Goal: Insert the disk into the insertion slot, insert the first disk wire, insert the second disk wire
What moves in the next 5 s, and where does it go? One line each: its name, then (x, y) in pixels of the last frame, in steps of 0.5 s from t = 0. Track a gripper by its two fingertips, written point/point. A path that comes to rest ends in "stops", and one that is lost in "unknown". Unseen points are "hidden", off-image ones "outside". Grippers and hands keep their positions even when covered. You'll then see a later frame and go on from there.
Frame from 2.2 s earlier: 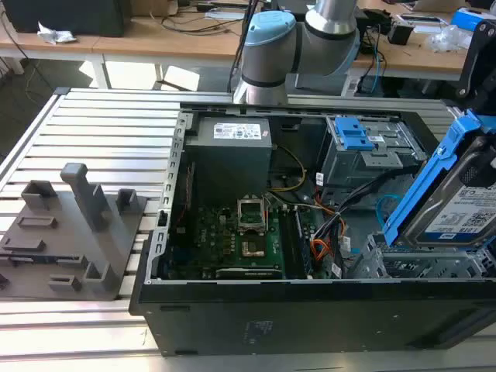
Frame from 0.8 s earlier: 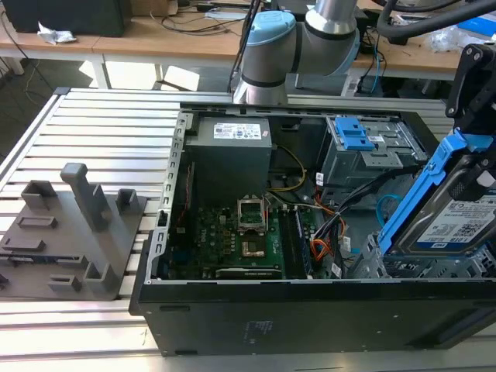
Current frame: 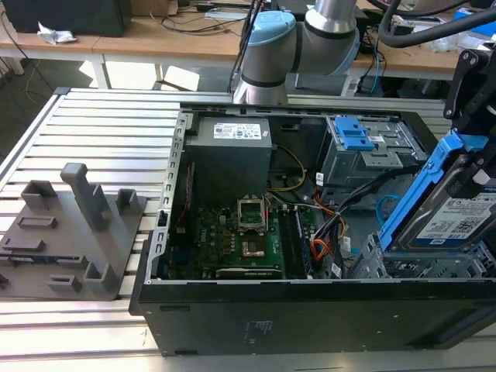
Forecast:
hard drive in blue caddy: (456, 196) (455, 196) (452, 196) (448, 200) (444, 204) (440, 210) (432, 220) (423, 234) (414, 247) (404, 260) (401, 266)
gripper: (444, 169)/(458, 190) (442, 169)/(456, 189) (439, 170)/(452, 190) (436, 174)/(449, 193) (432, 181)/(444, 200) (428, 186)/(440, 205) (426, 190)/(438, 209) (425, 192)/(436, 211) stops

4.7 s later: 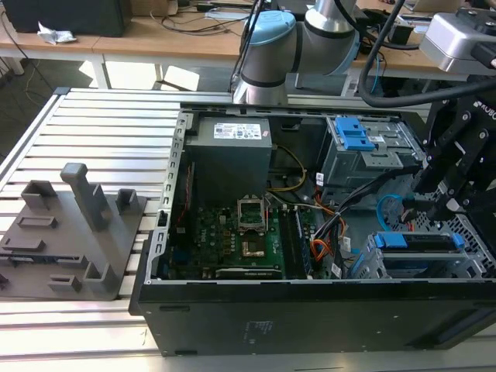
gripper: (423, 190)/(438, 214) (425, 193)/(436, 211) (430, 202)/(430, 202) (430, 202)/(430, 202) (433, 203)/(433, 203) (432, 206)/(432, 206) (430, 209)/(431, 209) (430, 210)/(430, 210) (430, 210)/(430, 210) (430, 210)/(430, 211) (426, 203)/(434, 218)

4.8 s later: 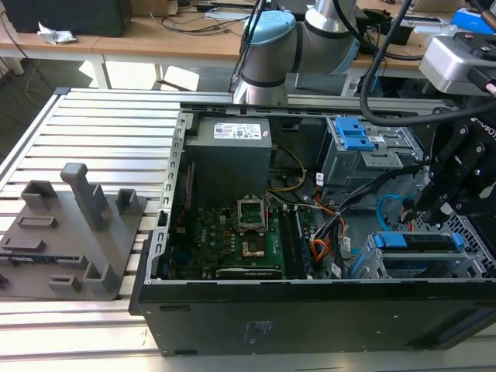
gripper: (428, 208)/(431, 213) (427, 203)/(436, 218) (436, 198)/(444, 212) (435, 197)/(443, 210) (431, 198)/(439, 210) (429, 202)/(436, 214) (428, 204)/(435, 217) (430, 199)/(438, 211) (427, 196)/(433, 208) (423, 197)/(429, 209) (423, 198)/(428, 210)

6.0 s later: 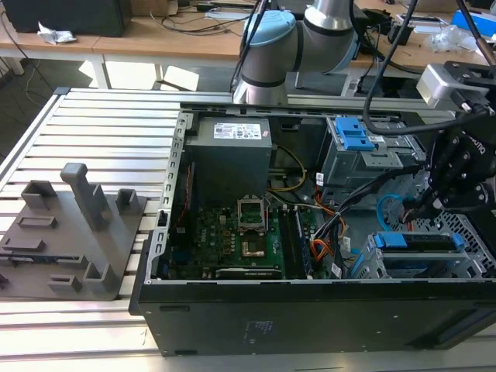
multicoloured power cable with black plug: (412, 213) (416, 219) (419, 222) stops
gripper: (427, 207)/(429, 211) (435, 220)/(437, 224) (435, 223)/(438, 228) (439, 226)/(442, 230) stops

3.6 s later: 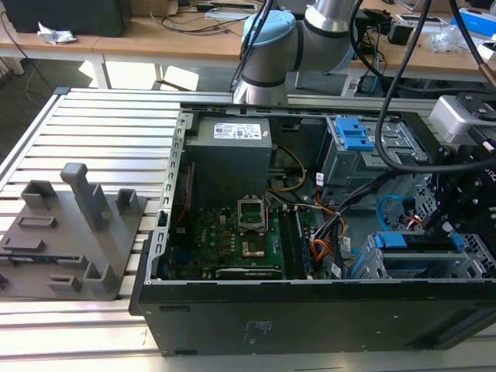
gripper: (436, 228)/(438, 233) (436, 229)/(439, 233) (437, 229)/(440, 233) (438, 229)/(441, 233) (438, 229)/(441, 234) (437, 227)/(443, 236) (440, 223)/(445, 233) (453, 214)/(453, 214) (461, 203)/(461, 204) (452, 202)/(453, 202) (451, 202)/(451, 203)

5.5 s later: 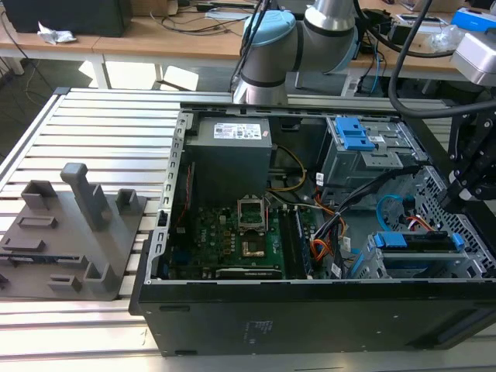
gripper: (451, 202)/(451, 203) (451, 202)/(451, 203) (446, 196)/(456, 209) (439, 186)/(448, 199) (424, 190)/(433, 202) (413, 189)/(420, 202) (406, 193)/(415, 205) (404, 196)/(413, 208) (403, 199)/(412, 211) (403, 199)/(412, 211) (406, 203)/(409, 207)

